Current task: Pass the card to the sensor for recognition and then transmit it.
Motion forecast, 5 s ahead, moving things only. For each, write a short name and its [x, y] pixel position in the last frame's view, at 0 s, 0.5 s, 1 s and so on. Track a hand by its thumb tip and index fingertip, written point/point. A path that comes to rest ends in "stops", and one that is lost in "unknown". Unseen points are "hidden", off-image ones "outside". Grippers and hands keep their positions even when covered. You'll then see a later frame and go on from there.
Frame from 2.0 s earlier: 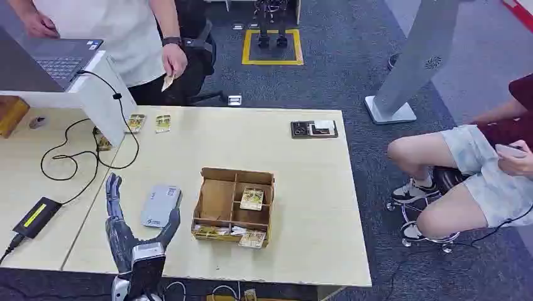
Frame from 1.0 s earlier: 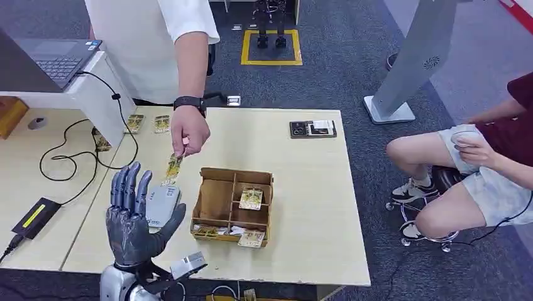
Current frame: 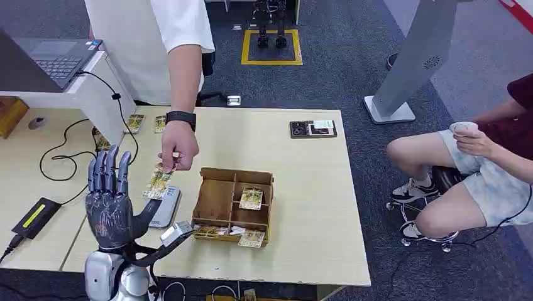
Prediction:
yellow picture card: [158, 182] [159, 179] [159, 177] [159, 177] [157, 186] [163, 200] [168, 203] [172, 202] [176, 202] [169, 182] [160, 157]
white handheld controller: [465, 133] [458, 141] [450, 148] [442, 158] [428, 176] [423, 185] [427, 177] [434, 165] [440, 153] [444, 139] [447, 125]
five-fingered robot hand: [157, 198]/[128, 152] [156, 193]/[138, 160] [154, 187]/[147, 168] [154, 184]/[155, 175] [157, 187]/[158, 180] [163, 203]/[161, 195] [168, 206]/[166, 199] [172, 206]/[171, 198] [176, 205]/[176, 198] [169, 185]/[169, 179] [158, 160]/[159, 155]
standing person's right hand in image, with watch: [167, 171]/[174, 170] [172, 158]/[179, 160] [178, 145]/[184, 150] [181, 133]/[188, 142] [178, 130]/[185, 142] [177, 129]/[185, 142] [175, 133]/[182, 146] [171, 139]/[178, 151] [168, 144]/[175, 156] [167, 141]/[171, 154] [166, 136]/[167, 151]
seated person's hand: [456, 129]/[454, 136] [450, 138]/[447, 145] [443, 147]/[441, 154] [436, 156]/[433, 164] [428, 167]/[421, 180] [424, 174]/[418, 187] [427, 167]/[422, 179] [433, 157]/[427, 167] [438, 147]/[432, 155] [444, 132]/[435, 141] [449, 116]/[438, 127]

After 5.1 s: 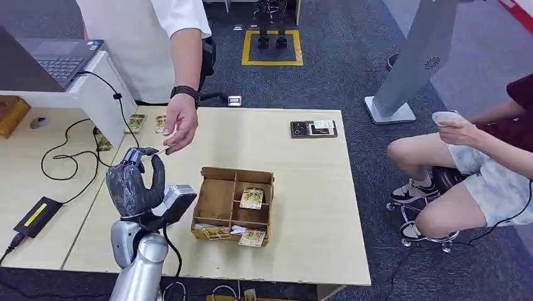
yellow picture card: [158, 152] [162, 140] [152, 126] [136, 122] stops
white handheld controller: [448, 122] [461, 124] [491, 135] [520, 144] [517, 147] [511, 149] [496, 151] [478, 154] [470, 154] stops
five-fingered robot hand: [156, 155]/[157, 150] [157, 148]/[139, 129] [163, 156]/[111, 122] [160, 176]/[104, 144] [171, 206]/[126, 172] [188, 236]/[162, 199] [208, 266]/[210, 226] [213, 266]/[220, 226] [218, 257]/[224, 218] [220, 250]/[227, 224] [218, 243]/[224, 236]
standing person's right hand in image, with watch: [166, 135]/[167, 150] [166, 133]/[165, 140] [156, 119]/[161, 124] [143, 115]/[147, 121] [161, 126]/[164, 134] [180, 142]/[185, 153] [199, 159]/[205, 174] [197, 160]/[203, 175] stops
seated person's hand: [451, 113]/[438, 124] [462, 116]/[449, 125] [483, 132]/[478, 139] [513, 139]/[506, 147] [509, 139]/[502, 146] [501, 141]/[497, 149] [484, 146]/[486, 155] [468, 148]/[471, 158] [462, 148]/[464, 159] stops

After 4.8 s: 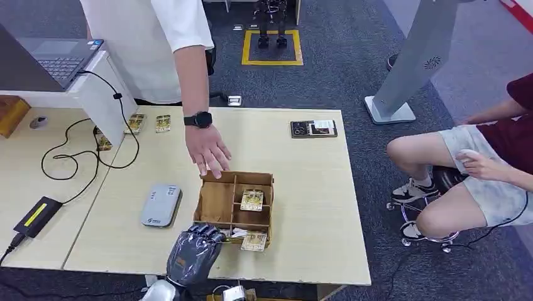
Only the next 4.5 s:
yellow picture card: [218, 235] [217, 236] [212, 224] [187, 169] [169, 132] [172, 135] [162, 124] [164, 125] [166, 126] [181, 176]
white handheld controller: [470, 159] [473, 152] [474, 119] [458, 111] [451, 106] [463, 113] [473, 126] [501, 143] [528, 160] [527, 156]
five-fingered robot hand: [218, 244]/[225, 237] [218, 241]/[223, 234] [217, 228]/[222, 220] [189, 172]/[192, 164] [166, 132]/[172, 126] [177, 136]/[172, 117] [189, 154]/[158, 111] [177, 175]/[129, 138] [164, 196]/[100, 165] [155, 209]/[87, 180]
standing person's right hand in image, with watch: [194, 161]/[203, 175] [192, 162]/[202, 177] [194, 161]/[204, 178] [185, 147]/[189, 158] [177, 137]/[176, 146] [183, 135]/[182, 145] [157, 116]/[160, 124] [161, 124]/[164, 130] [165, 131]/[168, 136] [184, 176]/[193, 177]
seated person's hand: [462, 152]/[461, 161] [464, 146]/[464, 155] [470, 114]/[462, 125] [455, 107]/[447, 117] [448, 101]/[441, 111] [460, 109]/[452, 119] [465, 121]/[461, 131] [494, 138]/[491, 148] [524, 155]/[520, 166] [523, 151]/[517, 162]

